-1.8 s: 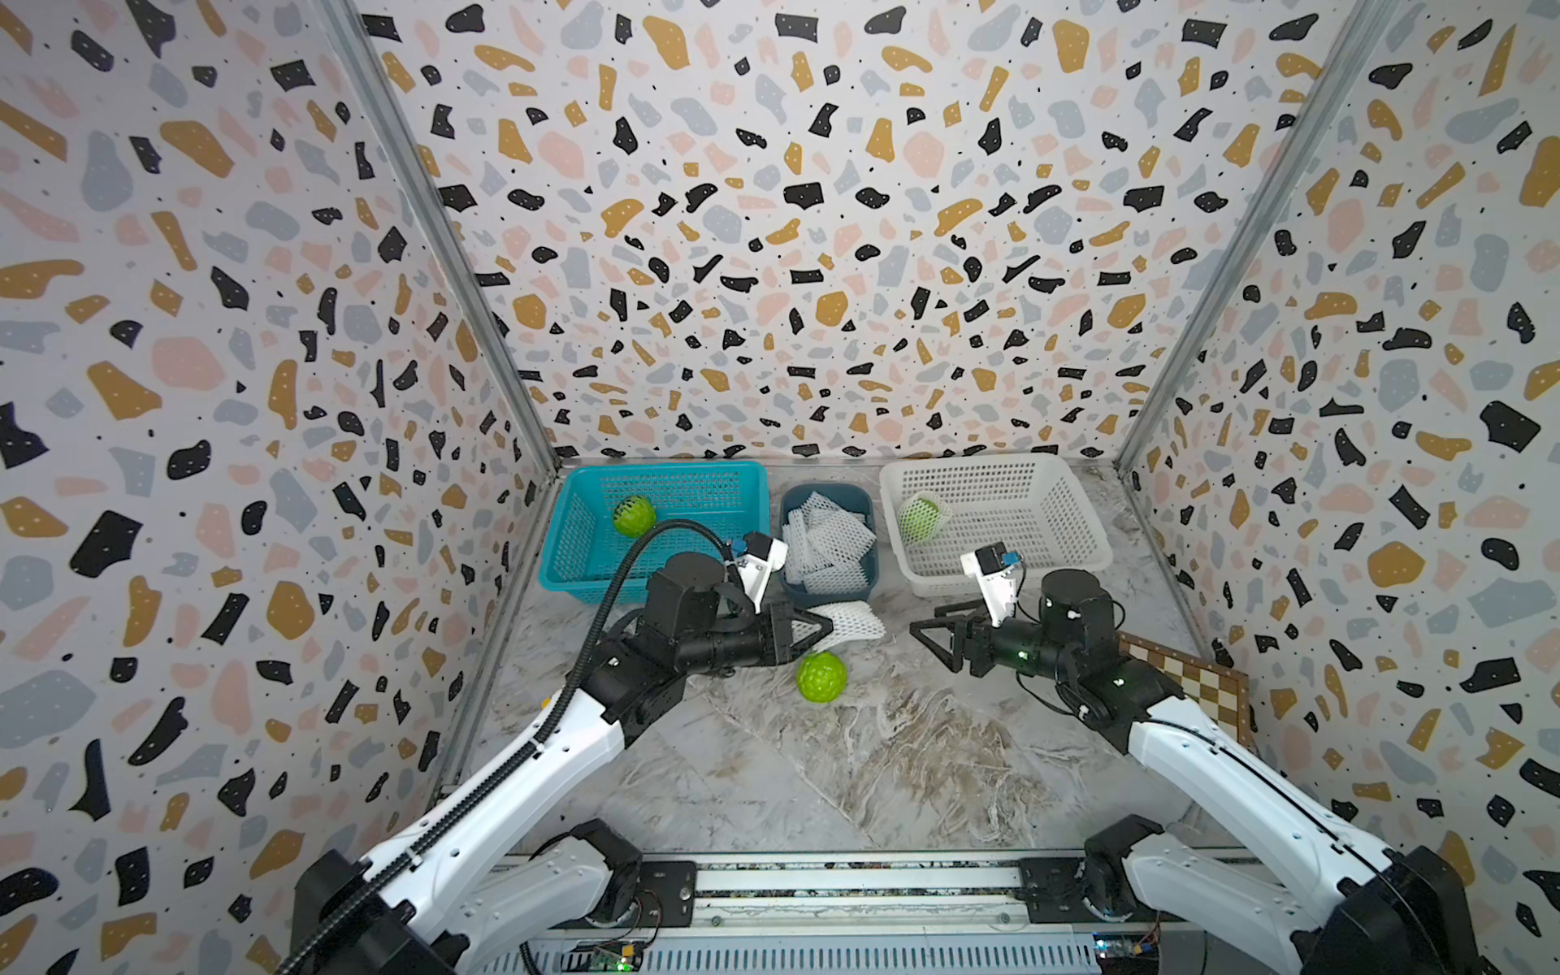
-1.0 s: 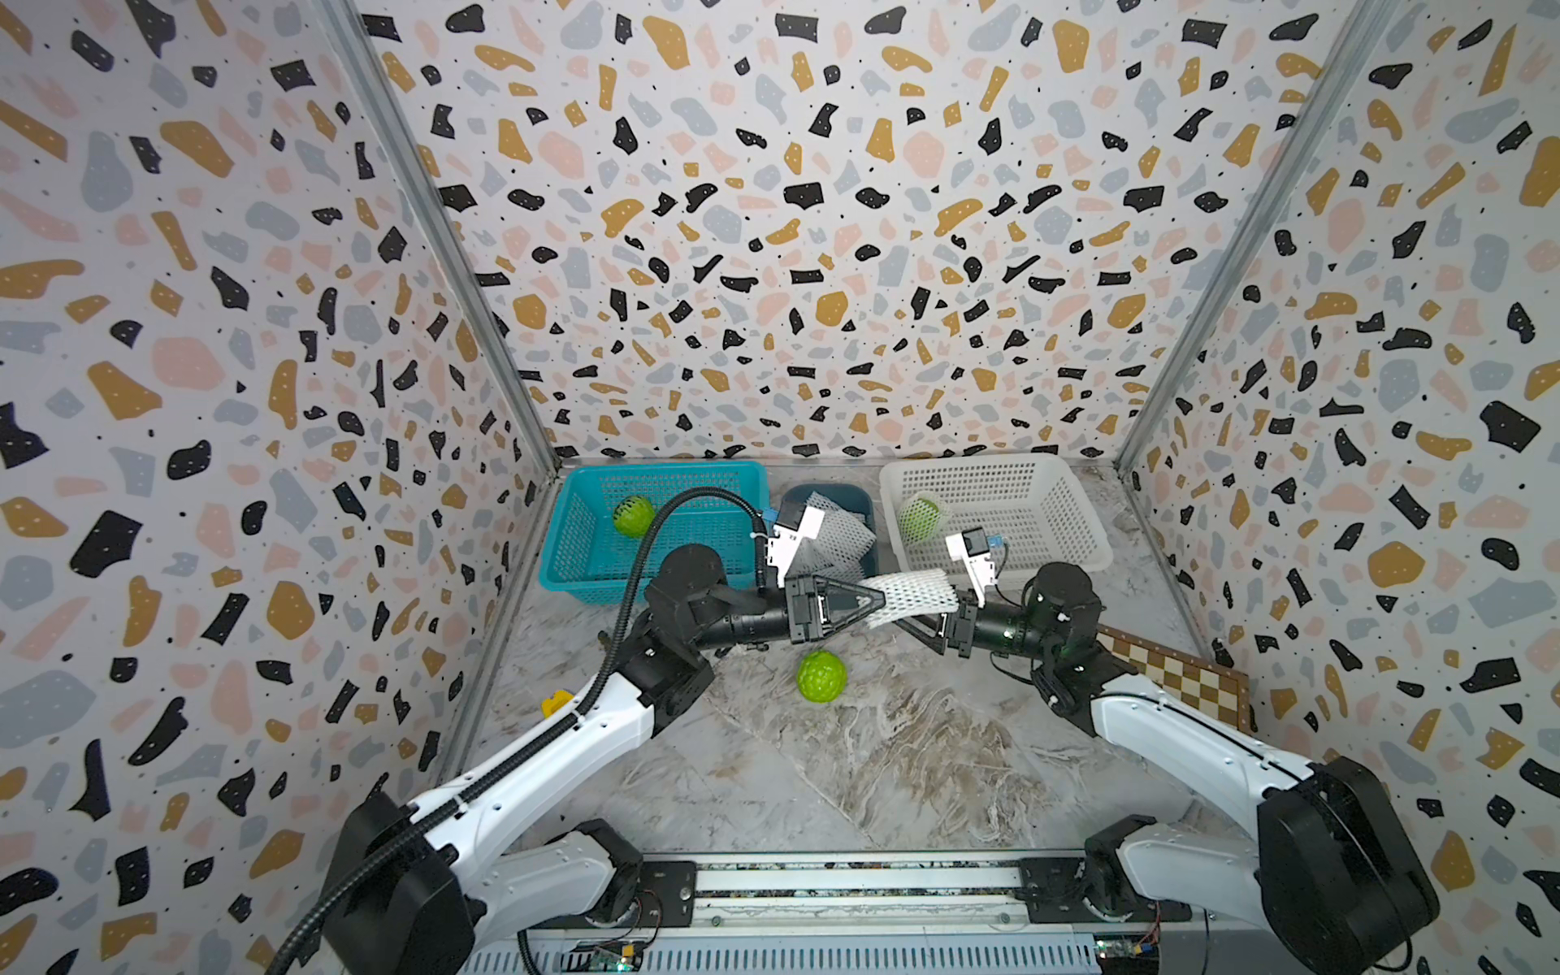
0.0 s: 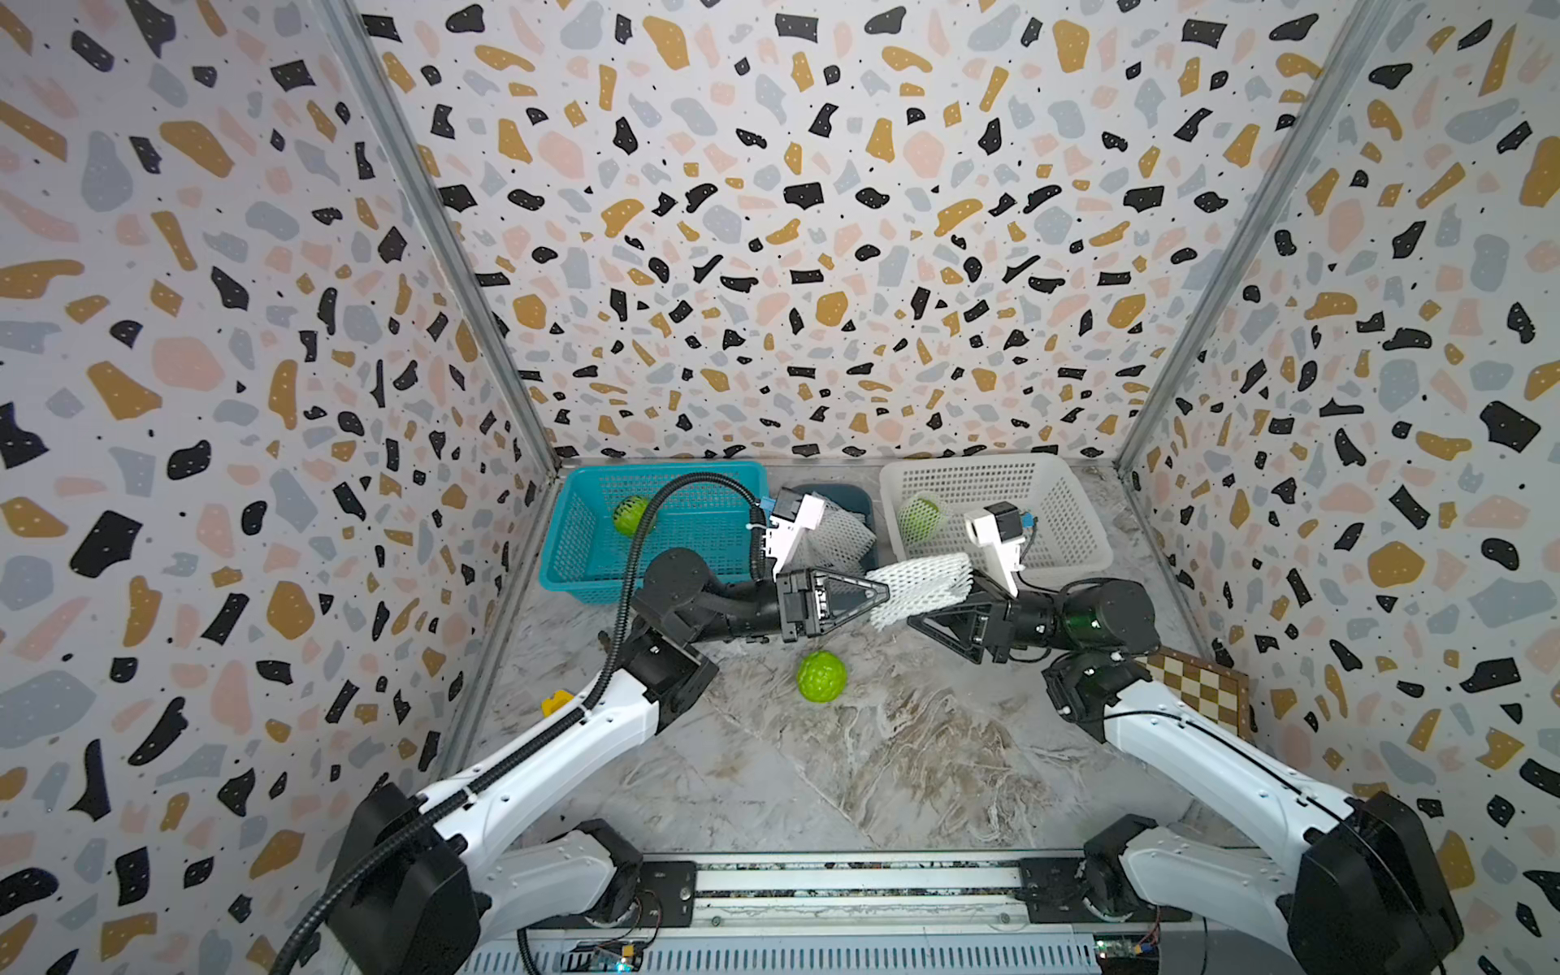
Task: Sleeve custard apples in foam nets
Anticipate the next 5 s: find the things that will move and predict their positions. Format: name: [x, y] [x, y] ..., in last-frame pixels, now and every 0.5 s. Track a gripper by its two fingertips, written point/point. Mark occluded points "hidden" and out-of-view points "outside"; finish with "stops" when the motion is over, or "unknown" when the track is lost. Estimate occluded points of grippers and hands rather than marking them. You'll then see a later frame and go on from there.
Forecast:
robot's left gripper: [888, 592]/[888, 593] [888, 589]/[888, 589] [889, 590]/[889, 590] [875, 599]/[874, 599] [868, 611]/[868, 612] [870, 604]/[870, 605] [864, 616]/[864, 617] [858, 616]/[858, 617] [863, 601]/[863, 602] [874, 604]/[874, 605] [878, 611]/[878, 611]
robot's right gripper: [910, 612]/[893, 589] [897, 614]/[875, 589] [915, 622]/[883, 592] [938, 619]/[902, 589] [929, 622]/[893, 603] [919, 654]/[879, 630] [934, 618]/[900, 601] [928, 613]/[899, 604] [923, 639]/[888, 625] [919, 667]/[871, 636] [905, 649]/[867, 632]

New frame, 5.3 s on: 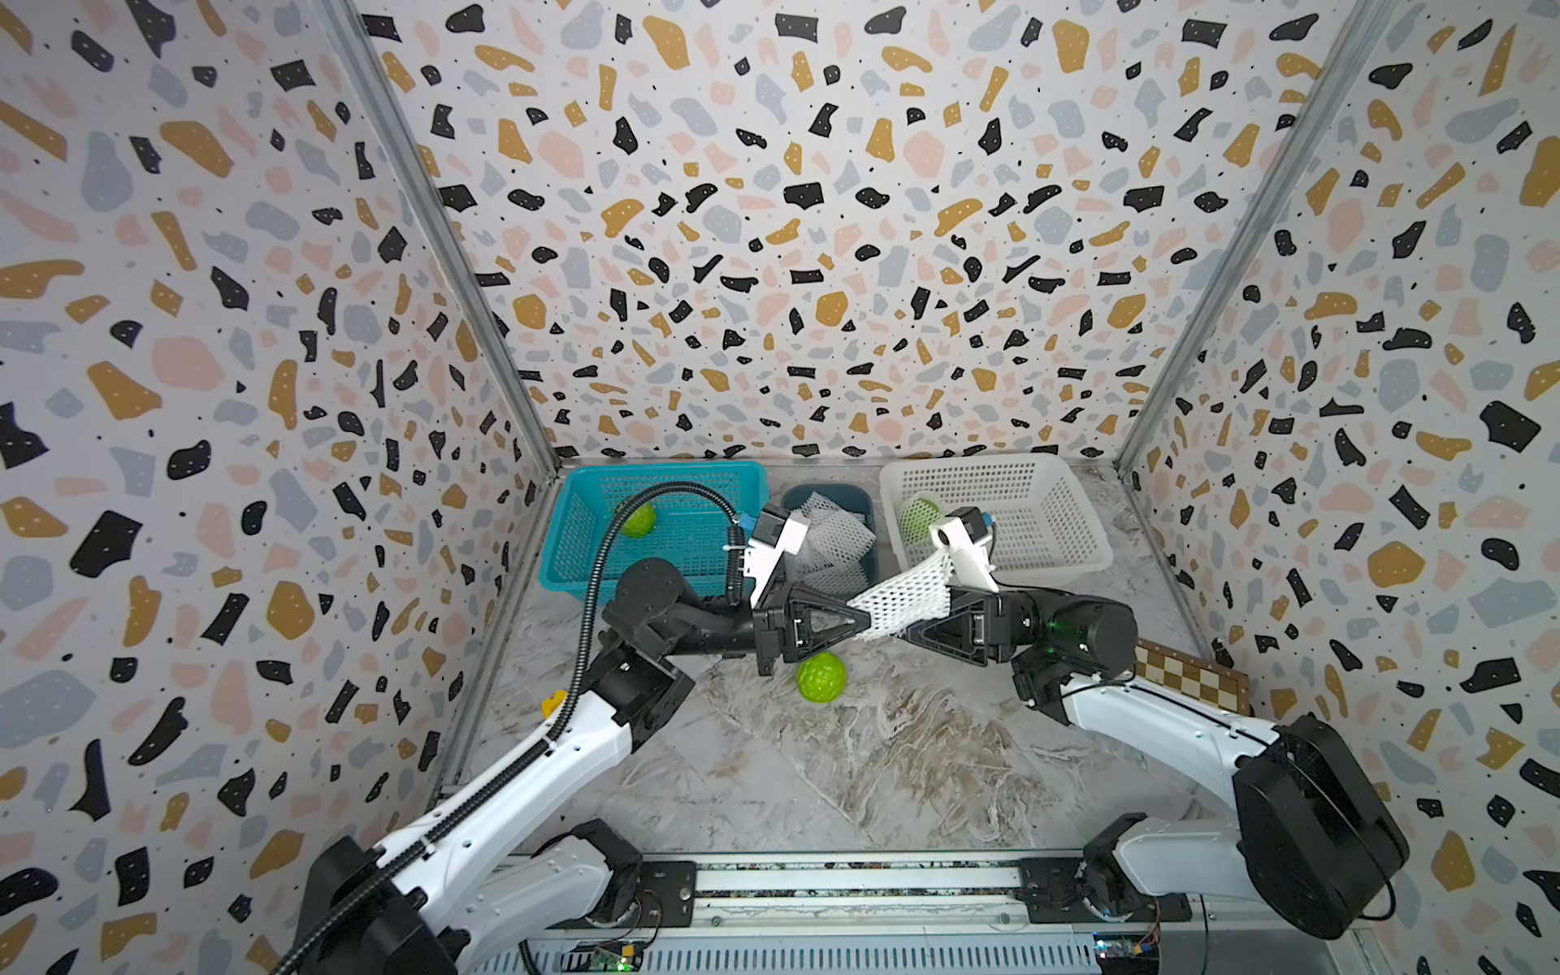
white foam net: [904, 600] [893, 618] [894, 607] [899, 596] [902, 594] [903, 592] [904, 591] [890, 583] [874, 582] [865, 590] [855, 603]
robot's left gripper: [869, 619]/[869, 620] [868, 629]/[868, 631] [867, 613]/[867, 617] [867, 599]/[867, 609] [874, 589]/[871, 596] [870, 588]/[870, 589] [870, 591]/[870, 592] [854, 586]/[854, 586] [835, 587]/[835, 586] [825, 595]/[825, 595] [817, 613]/[818, 612]
robot's right gripper: [907, 629]/[875, 620] [919, 623]/[887, 612] [911, 622]/[893, 616] [906, 621]/[904, 621] [904, 628]/[902, 627] [912, 628]/[902, 624] [937, 621]/[925, 612] [912, 602]/[912, 601] [898, 602]/[898, 601] [895, 607]/[895, 607] [886, 618]/[886, 618]

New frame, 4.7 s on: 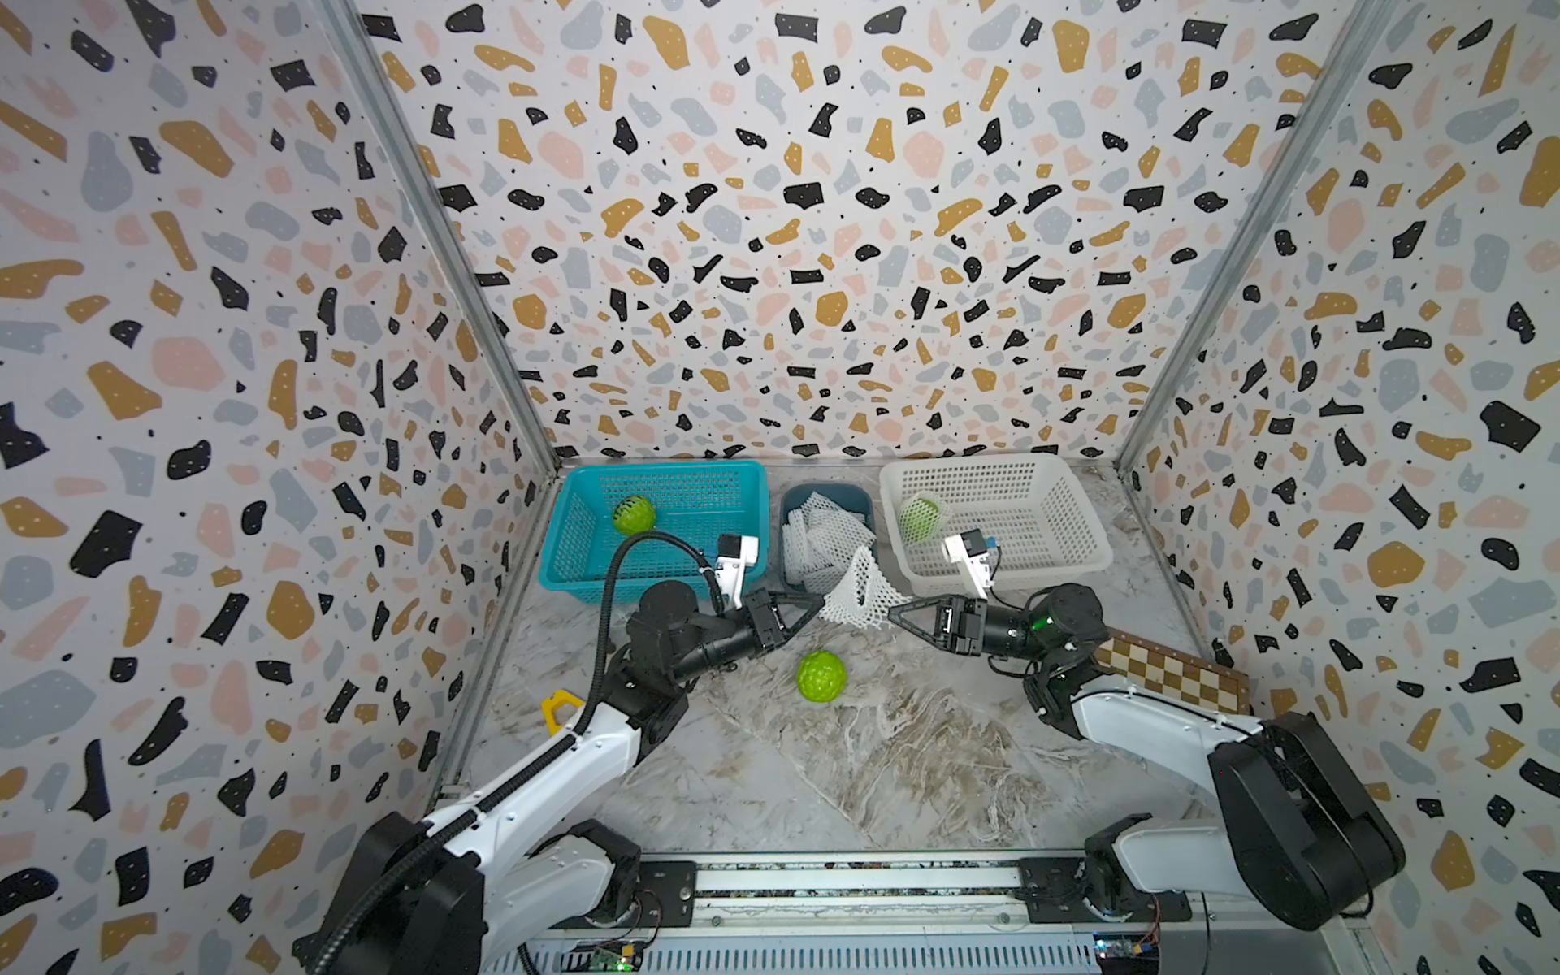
white foam net: [860, 595] [851, 610] [842, 624] [834, 636] [830, 643] [829, 649] [828, 652] [827, 654] [830, 640] [826, 645] [826, 655]
robot's left gripper: [821, 601]/[822, 600] [813, 617]/[814, 616] [804, 633]/[805, 633] [798, 645]/[799, 644] [796, 651]/[797, 651] [800, 655]/[801, 654] [800, 662]/[800, 662] [797, 665]/[798, 665] [799, 650]/[799, 649] [801, 658]/[802, 657] [798, 666]/[799, 666]
robot's right gripper: [891, 610]/[890, 610] [881, 625]/[880, 625] [870, 640]/[870, 640] [859, 651]/[859, 651] [854, 661]/[854, 661] [851, 665]/[851, 665] [848, 670]/[849, 670] [847, 673]/[848, 673] [853, 653]/[853, 654] [847, 664]/[847, 664] [849, 674]/[849, 674]

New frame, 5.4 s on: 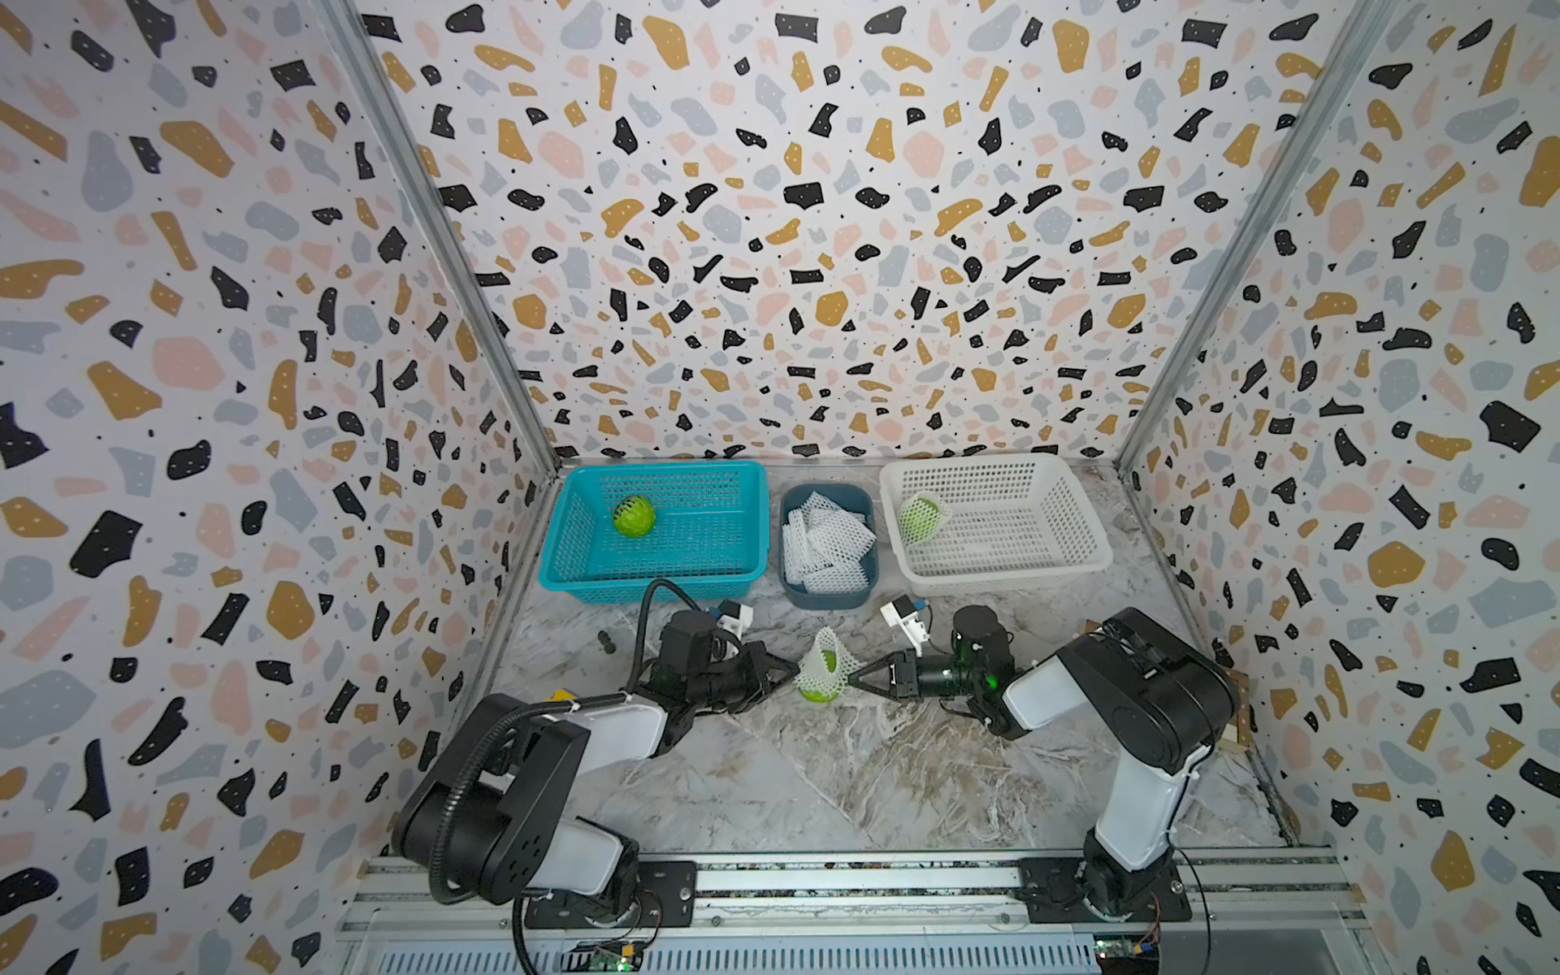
robot's left gripper: [797, 671]/[798, 670] [795, 683]/[796, 682] [797, 679]/[798, 678] [799, 678]/[800, 678] [795, 679]/[796, 678] [794, 675]/[795, 674] [785, 680]/[797, 671] [761, 684]/[786, 668] [743, 694]/[771, 676] stops
robot's right gripper: [849, 680]/[849, 681] [846, 678]/[847, 679] [851, 683]/[851, 683] [851, 681]/[852, 681] [852, 670]/[853, 670] [860, 664]/[867, 668] [874, 662]/[897, 668] [829, 639]/[878, 633] [803, 649]/[852, 639] [799, 651]/[846, 639] [806, 672]/[844, 651]

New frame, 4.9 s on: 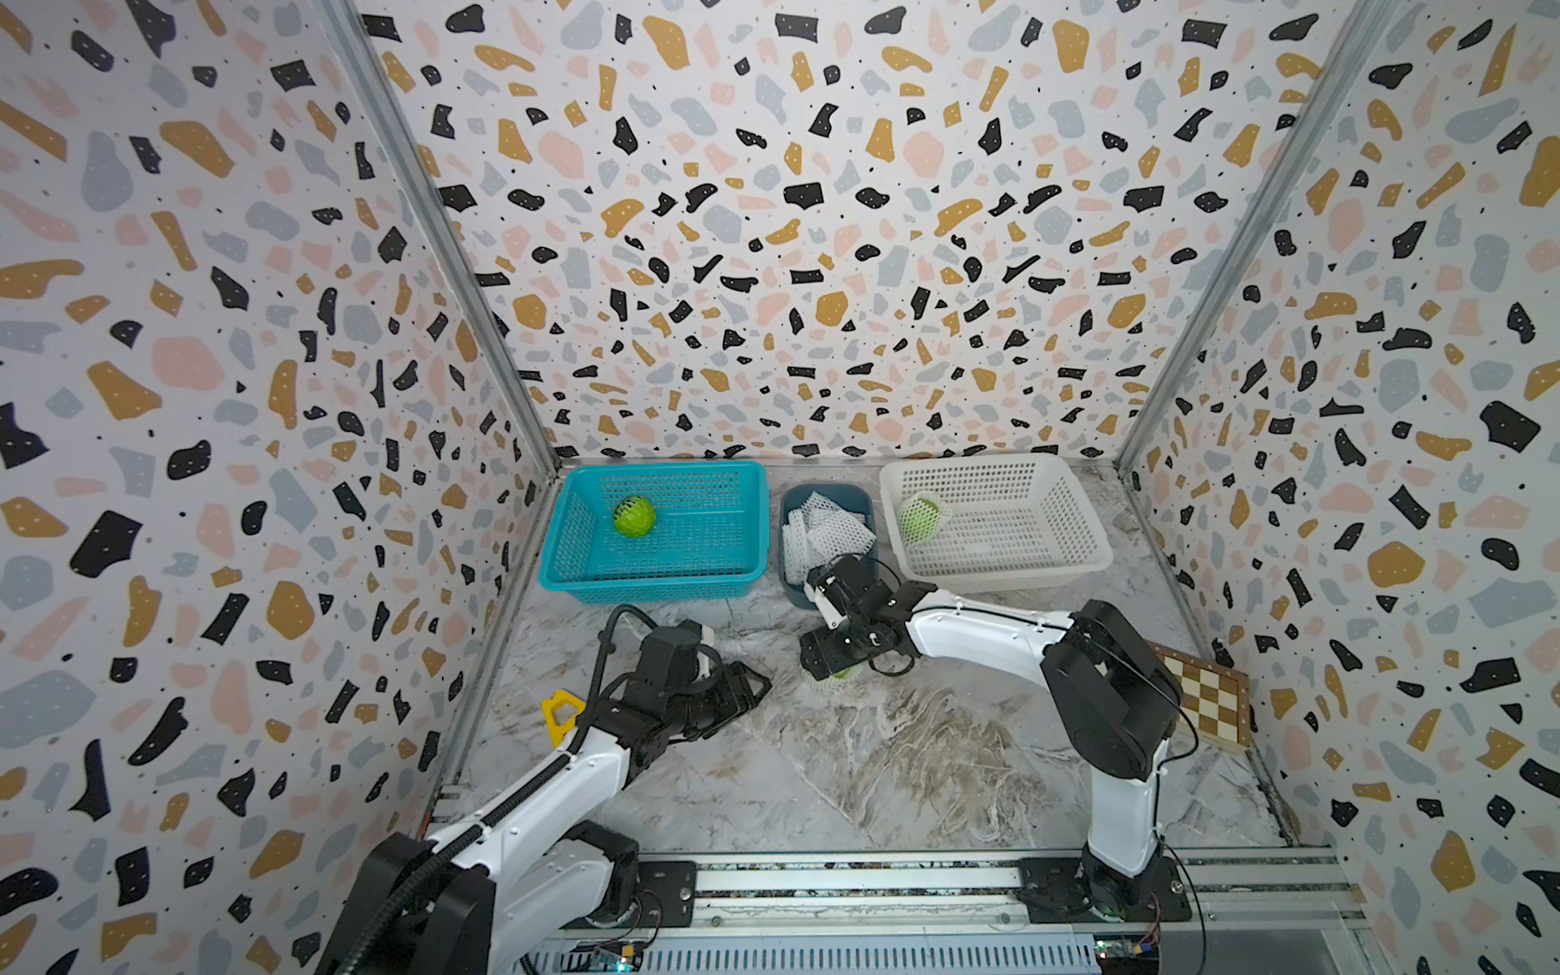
robot's right gripper: [802, 664]/[842, 647] [815, 695]/[852, 661] [814, 681]/[859, 645] [833, 668]/[887, 650] [828, 668]/[882, 661] [828, 680]/[878, 674] [822, 680]/[871, 670] [826, 685]/[874, 670] [833, 684]/[877, 666] [843, 711]/[882, 683] [833, 713]/[878, 677]

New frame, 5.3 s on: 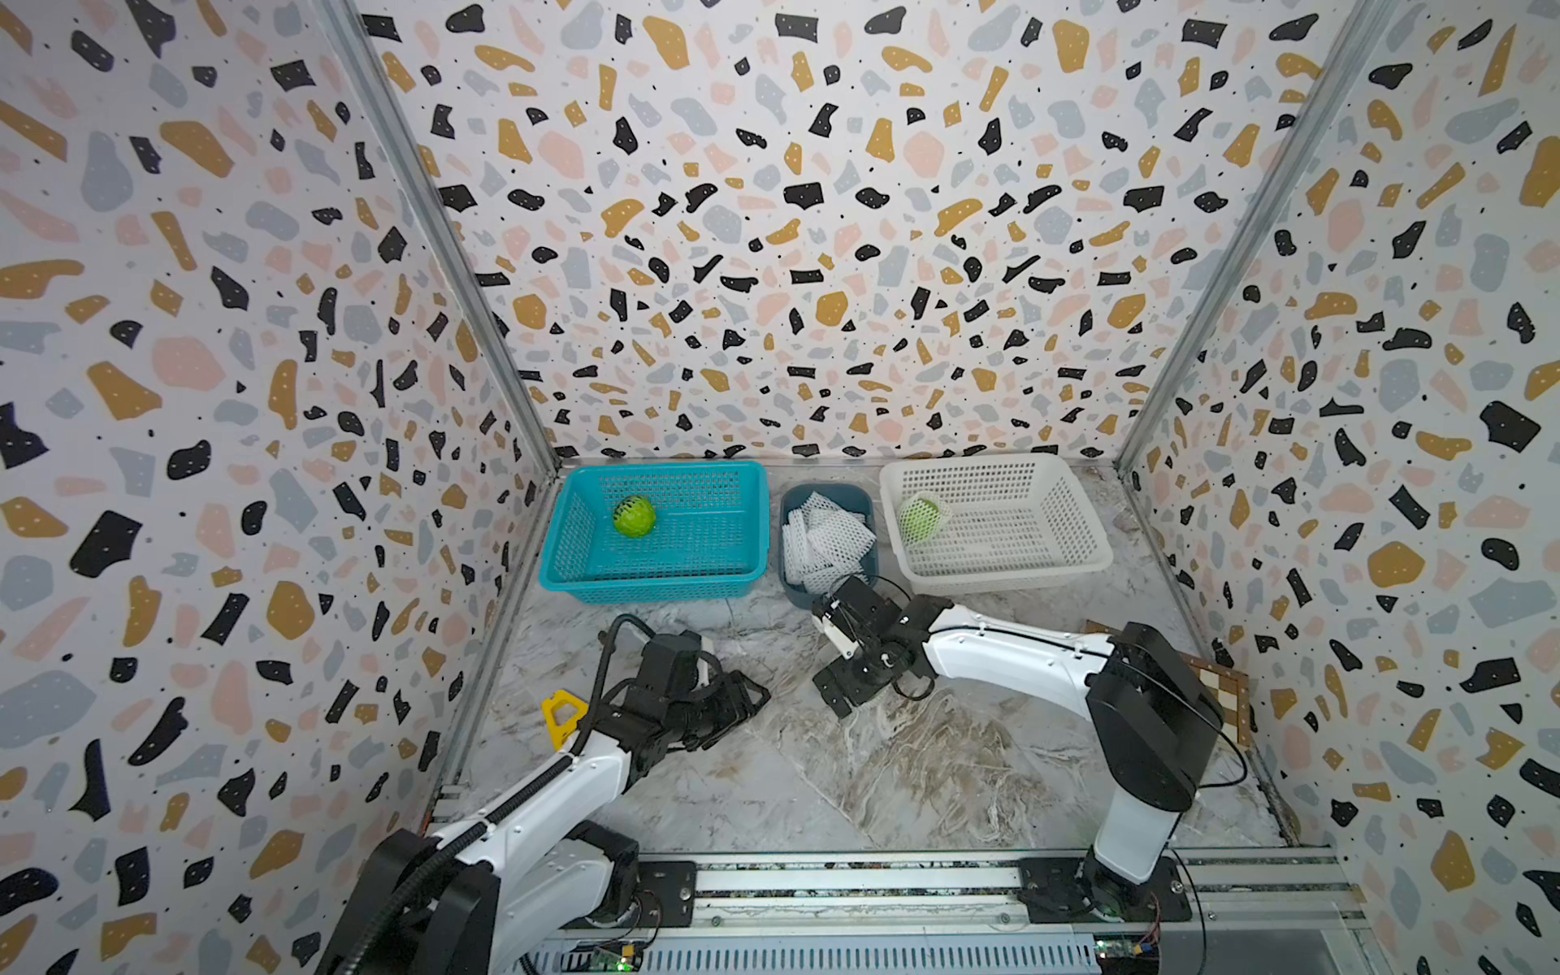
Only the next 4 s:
white foam net: [858, 675] [860, 680] [857, 685] [853, 690] [851, 685] [842, 683] [831, 680] stops
green custard apple: [858, 675] [860, 680] [857, 685] [853, 690] [851, 685] [842, 683] [829, 680] stops
robot's right gripper: [826, 698]/[873, 662] [825, 682]/[873, 658] [820, 677]/[863, 656] [817, 689]/[860, 663] [814, 678]/[862, 650] [815, 659]/[868, 629] [815, 685]/[867, 655] [805, 688]/[856, 650] [808, 700]/[852, 659]

